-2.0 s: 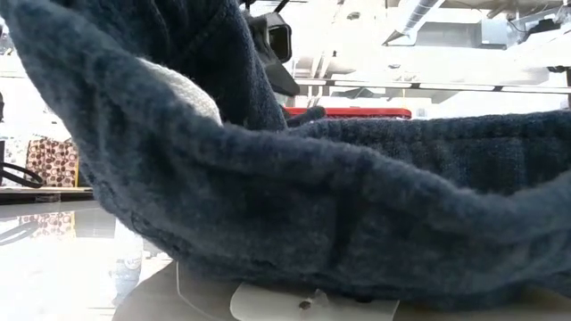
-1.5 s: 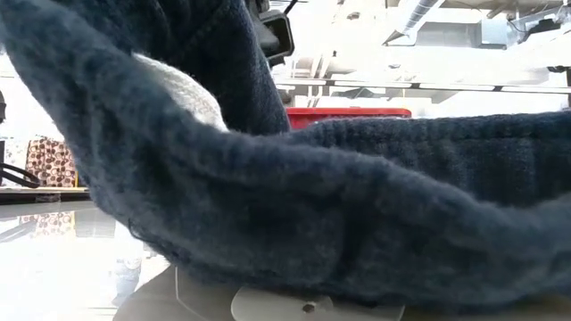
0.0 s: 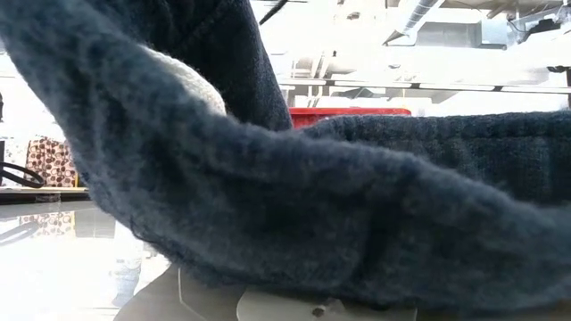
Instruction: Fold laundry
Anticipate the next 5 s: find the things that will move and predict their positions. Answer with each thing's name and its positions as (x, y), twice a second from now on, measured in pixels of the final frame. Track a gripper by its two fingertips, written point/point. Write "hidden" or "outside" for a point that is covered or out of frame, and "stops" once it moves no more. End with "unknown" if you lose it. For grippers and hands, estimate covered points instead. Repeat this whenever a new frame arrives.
navy blue pants: (285, 168) (285, 166) (294, 157) (280, 162) (276, 167) (287, 170) (297, 172) (305, 174) (308, 174) (315, 177) (328, 182)
robot's left gripper: (220, 188)/(220, 188) (239, 178)/(239, 178) (235, 211)/(235, 211) (237, 223)/(237, 223) (234, 226)/(234, 226) (234, 227)/(234, 227) (233, 228)/(233, 228) (231, 229)/(231, 229) (229, 230)/(229, 230) (233, 229)/(233, 229) (236, 228)/(236, 228)
robot's right gripper: outside outside outside outside (308, 7)/(323, 20) (415, 41)/(469, 77) (551, 33)/outside outside outside (244, 29)/(251, 34) (351, 158)/(356, 159)

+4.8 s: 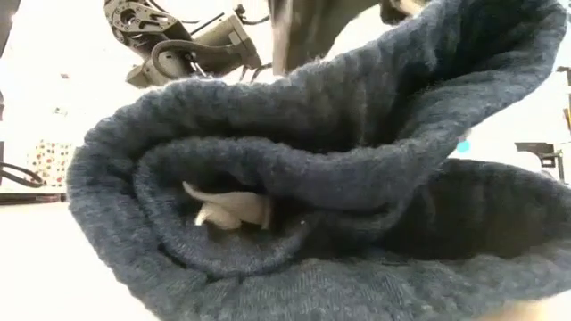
navy blue pants: (326, 183) (330, 182) (335, 181) stops
robot's left gripper: (236, 228)/(236, 228) (235, 228)/(235, 228) (244, 211)/(243, 211) (267, 142)/(263, 117) outside outside (193, 50)/(203, 6) (171, 125)/(187, 86) (238, 63)/(240, 21) (291, 108)/(292, 101) (302, 128)/(302, 128)
robot's right gripper: (286, 84)/(289, 86) (444, 147)/(453, 147) (399, 130)/(416, 132) (432, 57)/(472, 66) (419, 74)/(478, 78) (550, 21)/outside (522, 111)/(567, 140) (383, 169)/(423, 201) (423, 126)/(436, 165) (401, 131)/(400, 146) (405, 233)/(404, 234)

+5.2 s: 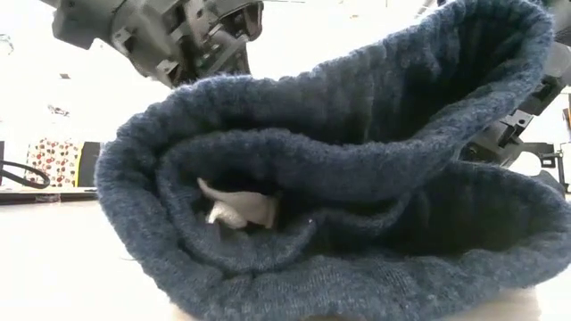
navy blue pants: (335, 178) (335, 180) (332, 181) (325, 181) (321, 181) (317, 180) (313, 179) (306, 179) (305, 183) (310, 177) (303, 156)
robot's left gripper: (299, 126)/(299, 126) (297, 194)/(297, 194) (275, 228)/(275, 228) (269, 235)/(269, 235) (263, 240)/(263, 240) (262, 241)/(262, 241) (264, 238)/(264, 238) (265, 236)/(265, 236) (266, 236)/(266, 236) (263, 240)/(263, 240) (261, 242)/(261, 242)
robot's right gripper: (400, 233)/(400, 234) (395, 235)/(395, 236) (368, 133)/(367, 136) (502, 15)/(447, 31) (510, 157)/(392, 125) (505, 248)/(391, 183) (517, 303)/(383, 217) (444, 280)/(359, 214) (411, 258)/(401, 251) (448, 246)/(445, 246) (400, 139)/(398, 141)

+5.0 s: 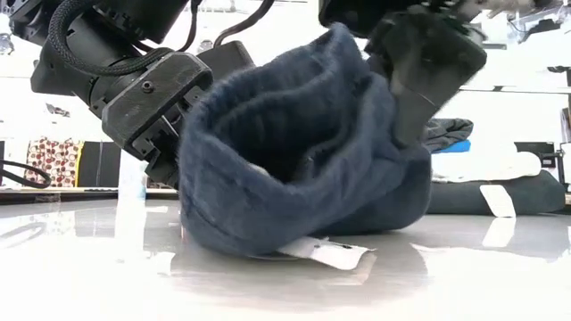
navy blue pants: (303, 156) (284, 152) (283, 153) (272, 149) (266, 149) (278, 155) (292, 165) stops
robot's left gripper: (261, 242)/(261, 242) (259, 239)/(259, 239) (269, 167)/(269, 167) (228, 171)/(228, 171) (186, 207)/(186, 207) (196, 179)/(196, 179) (223, 155)/(223, 155) (246, 137)/(246, 137) (254, 145)/(254, 145) (264, 163)/(264, 163) (269, 167)/(269, 167)
robot's right gripper: (400, 139)/(398, 141) (345, 123)/(344, 125) (336, 127)/(335, 128) (313, 105)/(312, 106) (302, 103)/(302, 104) (298, 94)/(298, 95) (299, 123)/(299, 124) (300, 134)/(300, 135) (298, 135)/(298, 136) (291, 131)/(291, 131) (290, 130)/(291, 131)

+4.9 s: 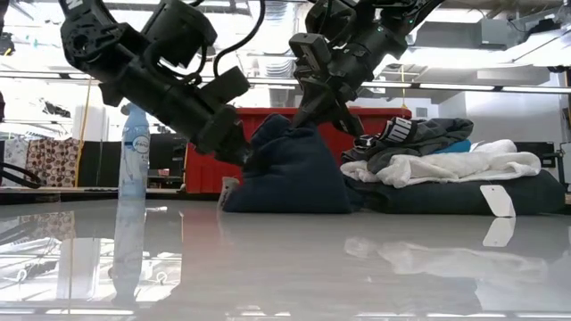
navy blue pants: (289, 168) (291, 170) (293, 176) (293, 187) (293, 190) (293, 191) (293, 191) (293, 192) (290, 195) (288, 198) (279, 202)
robot's left gripper: (269, 167)/(269, 167) (268, 192)/(268, 192) (267, 194)/(267, 194) (267, 194)/(267, 194) (267, 192)/(267, 192) (269, 131)/(269, 131) (275, 138)/(275, 138) (282, 162)/(282, 162) (276, 208)/(276, 208) (256, 233)/(256, 233) (241, 233)/(241, 233)
robot's right gripper: (290, 130)/(291, 131) (290, 130)/(290, 131) (301, 141)/(307, 146) (319, 152)/(333, 161) (302, 137)/(314, 147) (306, 116)/(314, 122) (307, 156)/(308, 157) (310, 168)/(311, 168) (319, 172)/(320, 172) (326, 168)/(327, 168) (418, 167)/(420, 169)

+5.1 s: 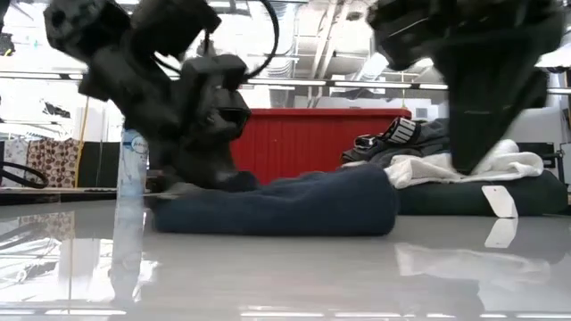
navy blue pants: (277, 203) (269, 204) (271, 205) (271, 206) (260, 204) (268, 202) (257, 196) (259, 173) (315, 156) (330, 128) (364, 96)
robot's left gripper: (244, 221)/(244, 221) (283, 137)/(283, 137) (280, 146)/(280, 146) (277, 149)/(277, 149) (280, 151)/(280, 151) (278, 156)/(278, 156) (267, 85)/(267, 85) (232, 53)/(232, 53) (226, 58)/(226, 58) stops
robot's right gripper: (449, 165)/(452, 168) (446, 135)/(483, 162) (348, 143)/(413, 178) (333, 221)/(404, 250) (315, 234)/(380, 255) (336, 242)/(351, 247) (313, 212)/(316, 213) (279, 147)/(281, 148) (317, 130)/(319, 130) (334, 101)/(335, 101) (379, 73)/(380, 74)

